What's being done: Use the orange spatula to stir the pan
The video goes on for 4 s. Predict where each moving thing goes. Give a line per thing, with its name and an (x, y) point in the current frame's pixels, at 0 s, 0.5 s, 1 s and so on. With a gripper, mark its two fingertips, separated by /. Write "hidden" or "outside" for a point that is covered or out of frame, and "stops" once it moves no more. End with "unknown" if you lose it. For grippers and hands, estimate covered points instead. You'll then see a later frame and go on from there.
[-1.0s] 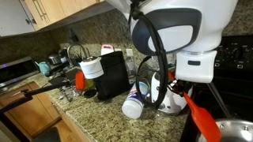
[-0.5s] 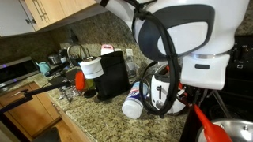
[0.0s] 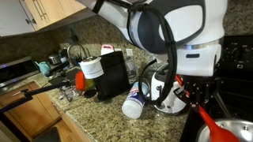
orange spatula: (210, 121) (208, 116) (180, 104) (151, 99) (133, 105) (128, 112) (135, 115) (143, 120) (149, 125)
gripper: (197, 110)/(201, 108) (187, 98)/(191, 96) (161, 85)/(164, 83) (137, 86)/(140, 84) (121, 95)/(124, 93) (118, 109)/(120, 107) (126, 117)/(127, 115) (137, 115)/(138, 113) (142, 123)/(144, 116)

